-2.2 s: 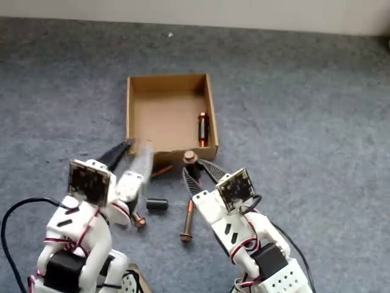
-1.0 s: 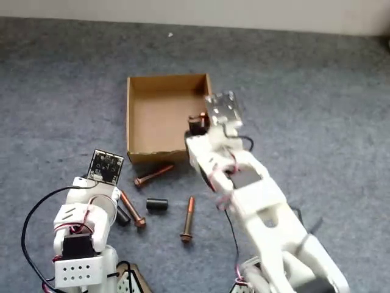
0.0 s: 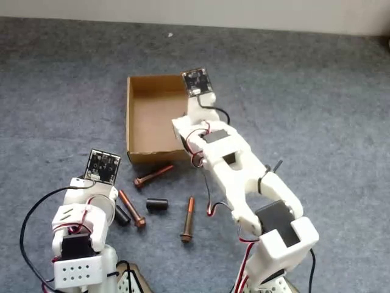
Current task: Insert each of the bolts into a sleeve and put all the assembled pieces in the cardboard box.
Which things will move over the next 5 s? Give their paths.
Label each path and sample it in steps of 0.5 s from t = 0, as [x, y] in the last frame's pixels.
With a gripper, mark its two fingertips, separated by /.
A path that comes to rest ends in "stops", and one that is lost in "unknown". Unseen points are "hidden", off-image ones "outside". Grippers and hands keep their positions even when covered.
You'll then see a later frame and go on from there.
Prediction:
black sleeve: [157, 204] [157, 204] [157, 204] hidden hidden hidden hidden hidden [242, 162] [246, 161] [246, 161]
left gripper: [88, 177]/[107, 183] [88, 177]/[107, 183] [88, 177]/[107, 183] [84, 177]/[103, 181] [79, 177]/[99, 179] [79, 177]/[99, 179] [79, 177]/[99, 179] [80, 170]/[99, 174] [92, 159]/[107, 171] [103, 168]/[114, 184] [114, 184]/[120, 202]
right gripper: [185, 128]/[198, 125] [185, 131]/[199, 125] [161, 179]/[176, 169] [151, 205]/[164, 192] [154, 209]/[162, 196] [157, 207]/[162, 198] [176, 195]/[184, 188] [215, 174]/[227, 171] [235, 163]/[249, 164] [239, 161]/[253, 164] [239, 161]/[253, 164]

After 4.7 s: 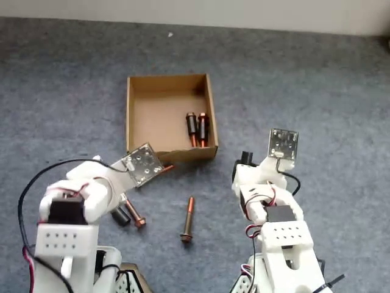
black sleeve: [246, 161] [246, 161] [246, 161] [246, 161] [246, 161] [246, 161] [246, 161] [249, 152] [228, 148] [197, 157] [178, 164]
copper bolt: [132, 209] [132, 209] hidden hidden hidden hidden hidden [172, 116] [170, 121] [161, 131] [157, 136]
left gripper: [106, 176]/[115, 193] [119, 190]/[123, 208] [127, 199]/[129, 216] [132, 204]/[135, 217] [149, 192]/[152, 200] [155, 167]/[161, 174] [161, 143]/[171, 148] [166, 115]/[179, 119] [162, 115]/[176, 117] [150, 123]/[165, 124] [143, 128]/[160, 127]
right gripper: [239, 161]/[253, 164] [239, 161]/[253, 164] [239, 161]/[253, 164] [239, 161]/[253, 164] [239, 161]/[253, 164] [239, 161]/[253, 164] [239, 161]/[253, 164] [242, 153]/[255, 155] [220, 150]/[234, 149] [189, 160]/[203, 153] [170, 168]/[183, 157]

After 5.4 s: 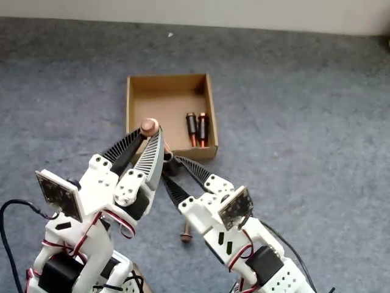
black sleeve: [171, 164] [171, 164] [171, 163] [172, 162] [177, 159] [178, 158] [219, 140] [212, 128] [205, 116] [201, 109] hidden
copper bolt: [157, 137] [158, 139] [159, 141] [163, 145] [172, 150] [179, 157] [219, 138] [212, 127] [205, 116] [201, 109] hidden
left gripper: [143, 129]/[160, 128] [144, 132]/[161, 132] [145, 135]/[162, 136] [150, 138]/[167, 139] [157, 138]/[177, 142] [152, 132]/[174, 139] [113, 123]/[136, 126] [101, 141]/[123, 144] [88, 159]/[109, 162] [80, 169]/[101, 173] [80, 169]/[101, 173]
right gripper: [162, 169]/[175, 157] [162, 169]/[175, 156] [163, 169]/[175, 156] [165, 166]/[177, 154] [169, 162]/[181, 149] [169, 162]/[182, 148] [211, 140]/[227, 139] [205, 130]/[219, 128] [199, 119]/[212, 116] [185, 123]/[198, 118] [174, 135]/[191, 115]

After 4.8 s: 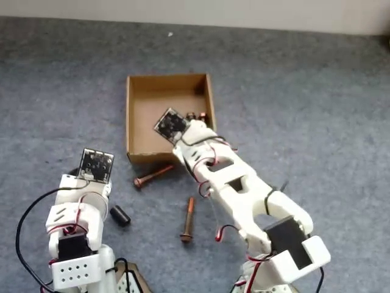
left gripper: [80, 169]/[101, 173] [76, 171]/[99, 173] [61, 175]/[87, 174] [46, 179]/[71, 173] stops
right gripper: [172, 137]/[186, 129] [175, 135]/[193, 113] [168, 152]/[185, 137] [146, 184]/[165, 172] [129, 196]/[147, 185] [117, 217]/[130, 205] [116, 220]/[126, 211] [150, 216]/[160, 209] [187, 212]/[198, 207] [208, 215]/[219, 210] [214, 222]/[225, 218]

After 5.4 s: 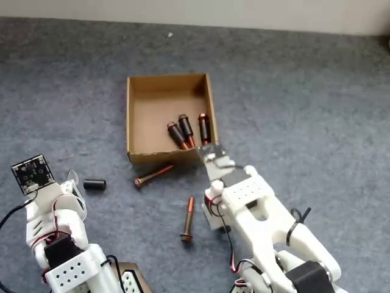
black sleeve: [224, 227] hidden [239, 176] [264, 163] [290, 166] [315, 169] [334, 172] stops
left gripper: [44, 180]/[73, 171] [52, 175]/[79, 170] [72, 171]/[101, 170] [111, 171]/[143, 184] [138, 181]/[155, 199] [165, 191]/[166, 214] [186, 200]/[176, 226] [194, 206]/[184, 228] [201, 213]/[192, 225] [195, 209]/[190, 217] [182, 199]/[180, 208]
right gripper: [219, 229]/[230, 225] [219, 201]/[232, 198] [232, 174]/[245, 173] [257, 159]/[270, 162] [283, 162]/[295, 166] [308, 165]/[320, 170] [327, 167]/[339, 172] stops

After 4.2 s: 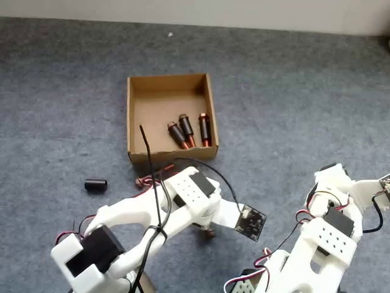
black sleeve: [335, 172] [335, 172] [335, 172] [335, 171] [335, 171] [335, 171] [323, 163] [297, 153] [254, 155] [216, 164] [183, 171]
copper bolt with dark shank: [198, 217] hidden hidden [169, 199] [169, 202] hidden hidden hidden [173, 131] [169, 131] [162, 135]
left gripper: [204, 215]/[196, 222] [190, 205]/[186, 213] [178, 196]/[178, 205] [172, 191]/[178, 200] [173, 195]/[178, 204] [175, 194]/[180, 203] [172, 175]/[180, 182] [166, 144]/[177, 148] [167, 124]/[180, 127] [161, 123]/[176, 126] [151, 125]/[168, 126]
right gripper: [328, 167]/[340, 173] [328, 167]/[340, 173] [328, 166]/[340, 173] [327, 165]/[339, 172] [327, 165]/[339, 172] [327, 165]/[339, 172] [315, 158]/[328, 165] [290, 148]/[303, 155] [246, 152]/[260, 153] [208, 163]/[223, 161] [175, 172]/[189, 164]

